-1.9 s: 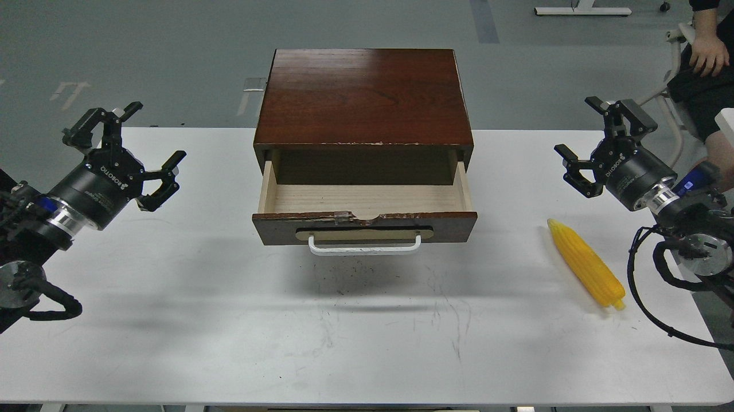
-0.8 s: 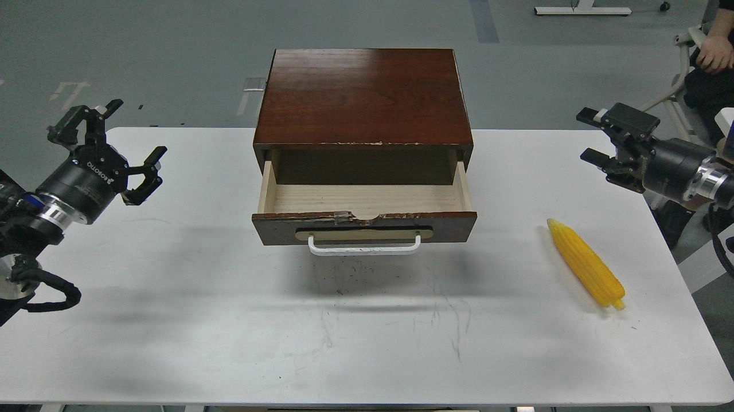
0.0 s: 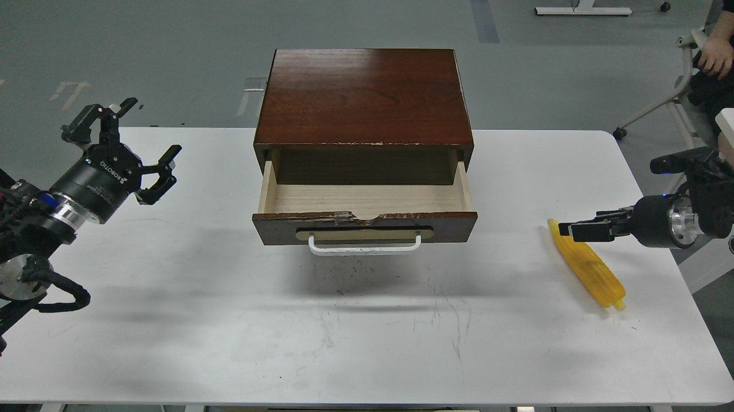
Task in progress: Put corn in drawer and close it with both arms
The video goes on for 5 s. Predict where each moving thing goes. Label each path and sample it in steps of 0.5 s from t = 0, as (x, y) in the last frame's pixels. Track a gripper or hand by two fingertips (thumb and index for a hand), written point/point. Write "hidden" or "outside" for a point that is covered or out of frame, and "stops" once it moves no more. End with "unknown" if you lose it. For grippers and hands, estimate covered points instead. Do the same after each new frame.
yellow corn cob: (586, 264) (586, 264) (586, 264) (564, 188) (503, 116) (420, 142) (341, 169) (347, 178) (351, 190) (352, 198) (352, 198)
human hand: (698, 66)/(704, 74) (700, 66)/(704, 74) (696, 66)/(701, 74) (698, 62)/(704, 71) outside outside outside (713, 53)/(727, 57) outside outside outside
robot's left gripper: (125, 97)/(170, 140) (126, 97)/(170, 140) (124, 97)/(168, 139) (122, 96)/(167, 139) (121, 94)/(165, 137) (115, 93)/(160, 136) (110, 93)/(155, 136) (109, 92)/(154, 136) (109, 93)/(155, 136) (111, 93)/(156, 137) (99, 90)/(145, 133)
robot's right gripper: (561, 226)/(596, 217) (574, 255)/(609, 243) (583, 266)/(592, 263) (579, 231)/(580, 231) (503, 106)/(504, 105) (374, 131)/(374, 129) (358, 175)/(358, 173) (363, 198)/(367, 170) (362, 201)/(369, 154) (364, 77)/(397, 44) (512, 25)/(524, 57)

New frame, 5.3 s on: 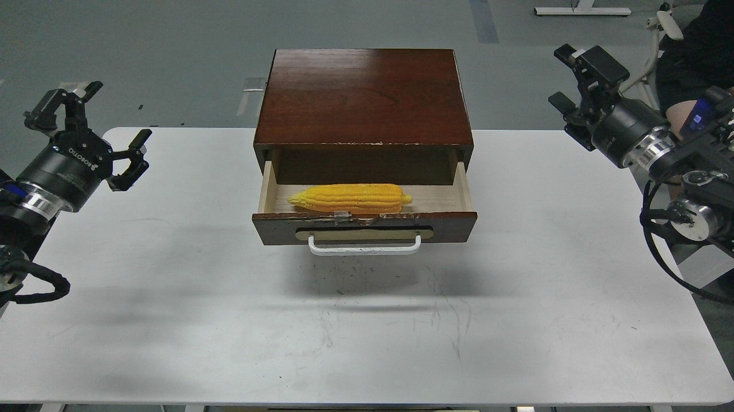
yellow corn cob: (352, 198) (352, 198) (352, 198) (352, 198) (352, 198) (352, 198) (352, 198) (352, 198) (352, 198) (351, 195) (348, 183)
robot's left gripper: (89, 81)/(138, 124) (92, 63)/(138, 111) (196, 21)/(218, 70) (356, 174)/(355, 174) (367, 239)/(367, 239) (362, 272)/(362, 272) (359, 280)/(359, 280) (345, 280)/(345, 280) (343, 267)/(343, 267) (335, 252)/(335, 252) (329, 237)/(329, 237)
robot's right gripper: (564, 54)/(555, 99) (570, 102)/(549, 146) (561, 110)/(540, 154) (560, 117)/(540, 161) (561, 119)/(541, 162) (560, 119)/(540, 162) (561, 121)/(542, 164) stops

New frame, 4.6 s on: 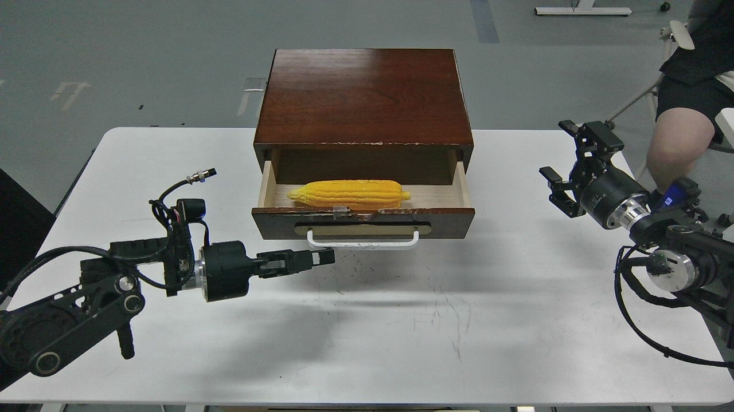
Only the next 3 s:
yellow corn cob: (350, 193) (347, 179) (347, 168) hidden hidden hidden hidden
wooden drawer with white handle: (364, 201) (360, 190) (362, 180) (362, 170) (362, 161) stops
robot's left gripper: (333, 251)/(333, 251) (326, 230)/(326, 230) (325, 216)/(325, 216) (326, 201)/(326, 201) (327, 190)/(327, 190) (327, 182)/(327, 182) (285, 139)/(283, 169)
robot's right gripper: (563, 124)/(544, 167) (564, 124)/(544, 167) (567, 128)/(547, 171) (570, 129)/(551, 171) (590, 125)/(570, 168) (595, 127)/(575, 170) (592, 116)/(569, 159)

